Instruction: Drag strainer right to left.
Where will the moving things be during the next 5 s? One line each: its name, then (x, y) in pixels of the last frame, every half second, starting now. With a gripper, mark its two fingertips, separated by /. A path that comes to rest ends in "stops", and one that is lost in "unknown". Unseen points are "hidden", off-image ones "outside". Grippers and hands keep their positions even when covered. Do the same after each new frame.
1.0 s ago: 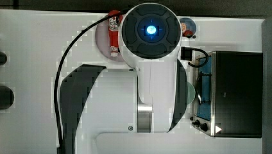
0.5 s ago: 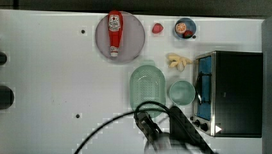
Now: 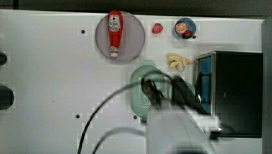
green oval strainer: (147, 91) (147, 91) (147, 91) (147, 91) (143, 91) (132, 90) (121, 89) (108, 89) (95, 88) (83, 88) (69, 87)
gripper: (169, 113)/(151, 88) (146, 116)/(139, 97) (142, 101)/(140, 83) (140, 107)/(139, 90) (127, 104)/(127, 87) (116, 104)/(114, 86) (109, 102)/(109, 85) (96, 99)/(95, 82) (85, 101)/(84, 84) (71, 100)/(72, 83) (58, 100)/(59, 83)

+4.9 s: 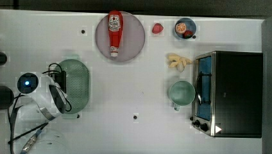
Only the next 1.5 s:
green oval strainer: (71, 86) (62, 89) (58, 90) (58, 90)
gripper: (60, 99)/(60, 82) (54, 103)/(54, 85) (49, 105)/(49, 88) (60, 105)/(57, 87)

